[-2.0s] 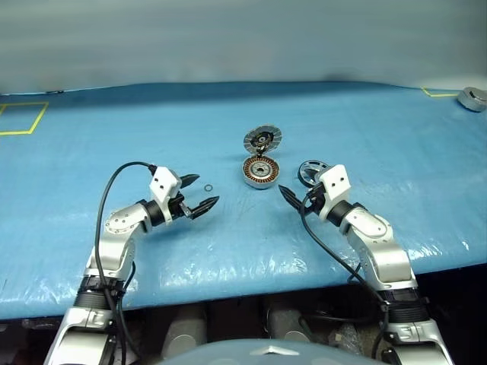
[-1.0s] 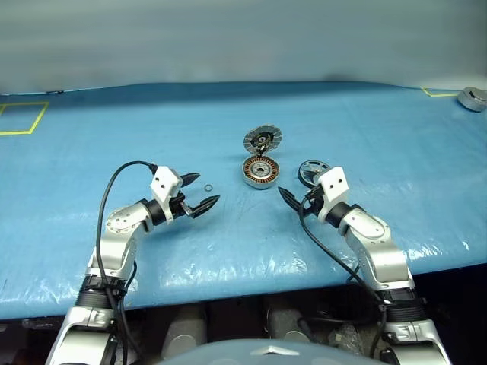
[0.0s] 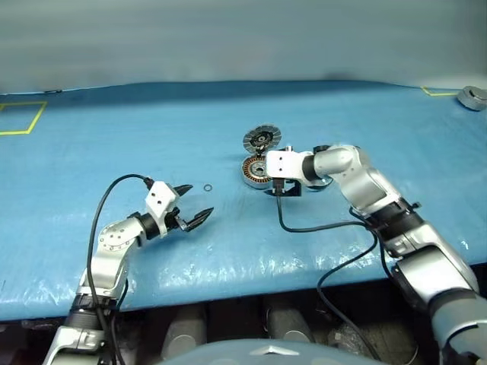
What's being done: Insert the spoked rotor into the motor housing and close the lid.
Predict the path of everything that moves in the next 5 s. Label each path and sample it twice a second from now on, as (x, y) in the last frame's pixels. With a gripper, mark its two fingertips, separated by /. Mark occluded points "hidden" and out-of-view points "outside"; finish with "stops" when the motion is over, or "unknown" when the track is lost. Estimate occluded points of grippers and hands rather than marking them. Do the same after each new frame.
round motor housing with copper coils: (260, 172) (260, 172) (258, 173) (248, 185) (228, 208) (225, 213) stops
round silver motor lid: (262, 138) (262, 138) (259, 141) (250, 151) (229, 173) (224, 177) (226, 177) (227, 177) (228, 177) (222, 177) (223, 177)
small dark ring washer: (208, 188) (208, 188) (205, 189) (202, 189) (202, 189) (203, 188) (205, 188) (206, 187) (206, 187) (202, 189) (191, 200)
left gripper: (193, 186)/(214, 208) (187, 192)/(210, 212) (187, 191)/(209, 211) (183, 192)/(206, 212) (179, 193)/(201, 213) (181, 189)/(201, 210) (181, 184)/(200, 206) (191, 175)/(209, 198) (205, 176)/(215, 192) (204, 184)/(206, 190) (191, 196)/(196, 202)
right gripper: (263, 192)/(269, 158) (264, 200)/(269, 163) (258, 191)/(264, 160) (248, 202)/(255, 171) (228, 231)/(236, 194) (228, 235)/(239, 197) (244, 224)/(259, 198) (250, 225)/(267, 206) stops

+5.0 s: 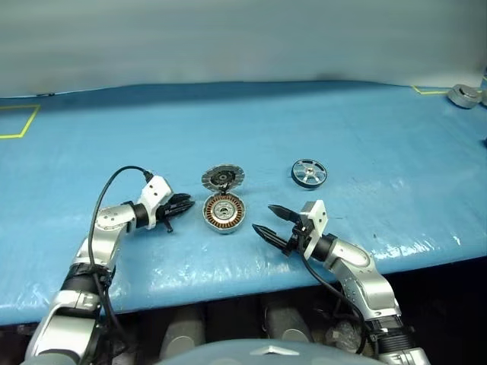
small dark ring washer: (191, 200) (210, 205) (228, 205) (228, 207) (225, 208) hidden hidden (225, 209) hidden hidden hidden
left gripper: (191, 196)/(196, 202) (210, 200)/(212, 209) (231, 200)/(232, 209) (230, 202)/(231, 211) (228, 189)/(237, 212) (230, 202)/(230, 206) (237, 210)/(237, 214) (232, 192)/(232, 196) (231, 210)/(231, 214) (228, 207)/(228, 211) (228, 205)/(229, 209)

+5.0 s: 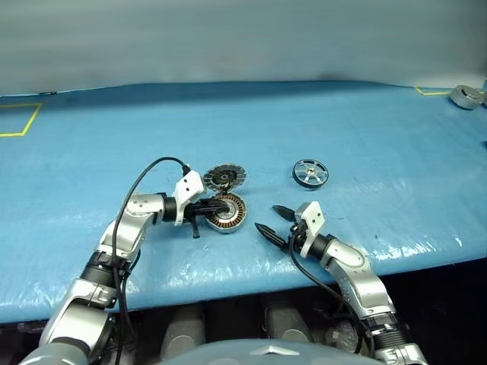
left gripper: (228, 205)/(229, 209) (228, 205)/(228, 208) (231, 205)/(231, 208) (232, 209)/(232, 213) (229, 193)/(229, 197) (227, 208)/(227, 211) (220, 210)/(220, 213) (215, 211)/(215, 214) stops
right gripper: (254, 223)/(272, 206) (254, 223)/(272, 206) (254, 223)/(272, 206) (254, 223)/(272, 206) (253, 224)/(271, 207) (276, 194)/(300, 177) (293, 181)/(310, 167) (306, 179)/(318, 166) (310, 177)/(317, 168) stops

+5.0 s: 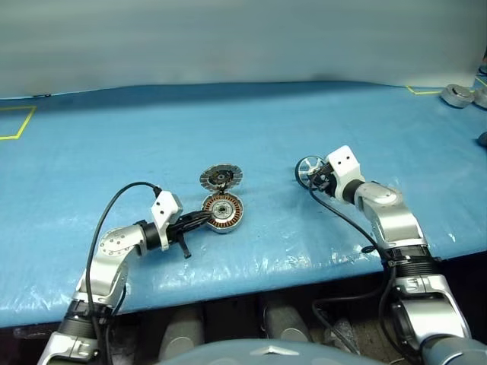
round silver motor lid: (221, 177) (222, 177) (223, 177) (224, 177) (224, 177) (228, 177) (227, 179) (226, 177) (225, 178) (226, 178) (223, 202)
spoked metal rotor: (312, 173) (284, 185) (252, 200) (231, 206) (230, 203) (230, 205) (224, 210) (224, 210) (223, 211) (224, 211) hidden
left gripper: (213, 212)/(214, 215) (209, 214)/(210, 217) (205, 216)/(205, 219) (205, 217)/(205, 220) (205, 218)/(205, 221) (203, 217)/(204, 221) (203, 217)/(204, 221) (203, 216)/(204, 219) (203, 215)/(203, 218) (197, 218)/(197, 221) (193, 218)/(194, 221)
right gripper: (310, 178)/(319, 169) (284, 191)/(291, 180) (253, 206)/(257, 192) (232, 212)/(236, 197) (231, 208)/(235, 194) (231, 211)/(234, 196) (234, 227)/(240, 198) (245, 203)/(250, 183) (259, 174)/(263, 166) (238, 159)/(240, 156) (225, 199)/(226, 196)

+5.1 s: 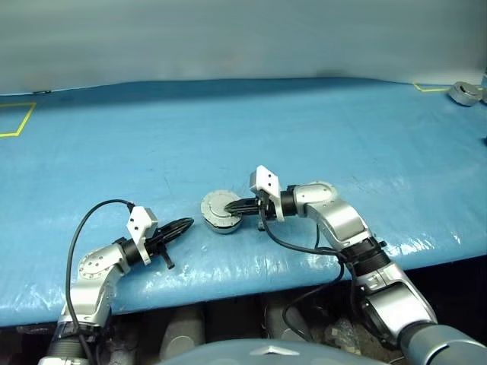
left gripper: (193, 218)/(194, 221) (194, 216)/(195, 219) (203, 215)/(204, 218) (202, 215)/(203, 218) (202, 216)/(203, 219) (202, 218)/(202, 221) (202, 219)/(202, 222) (202, 214)/(203, 217) (202, 209)/(203, 212) (210, 212)/(211, 215) (208, 212)/(209, 215)
right gripper: (224, 209)/(225, 206) (221, 208)/(222, 205) (213, 209)/(228, 185) (212, 215)/(229, 190) (213, 214)/(226, 193) (215, 217)/(227, 195) (216, 219)/(226, 195) (215, 219)/(225, 195) (215, 218)/(224, 195) (217, 213)/(230, 191) (228, 189)/(248, 167)

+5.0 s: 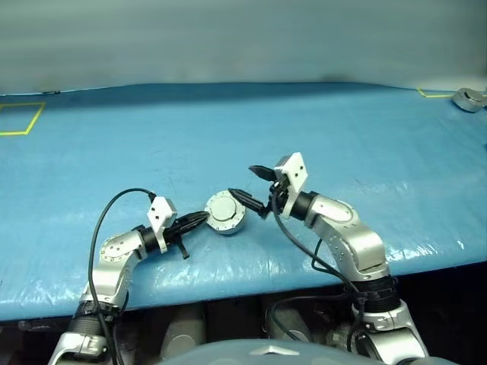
round motor housing with copper coils: (226, 214) (225, 213) (224, 213) (229, 203) (249, 167) (242, 152) (226, 167) (221, 173) (210, 175) (169, 166) (137, 168)
round silver motor lid: (226, 210) (225, 210) (224, 211) (229, 201) (248, 164) (242, 149) (226, 166) (221, 172) (210, 174) (168, 163) (136, 164)
left gripper: (208, 212)/(209, 215) (208, 212)/(209, 215) (208, 212)/(209, 215) (208, 207)/(210, 210) (209, 194)/(217, 199) (222, 184)/(225, 178) (227, 179)/(232, 171) (228, 179)/(233, 171) (221, 175)/(225, 167) (176, 162)/(178, 152) (142, 161)/(139, 150)
right gripper: (228, 189)/(248, 167) (237, 195)/(253, 186) (237, 204)/(245, 204) (242, 197)/(246, 205) (266, 158)/(267, 167) (262, 143)/(262, 153) (247, 156)/(249, 165) (246, 159)/(249, 166) (250, 162)/(254, 167) (251, 180)/(266, 180) (251, 178)/(267, 178)

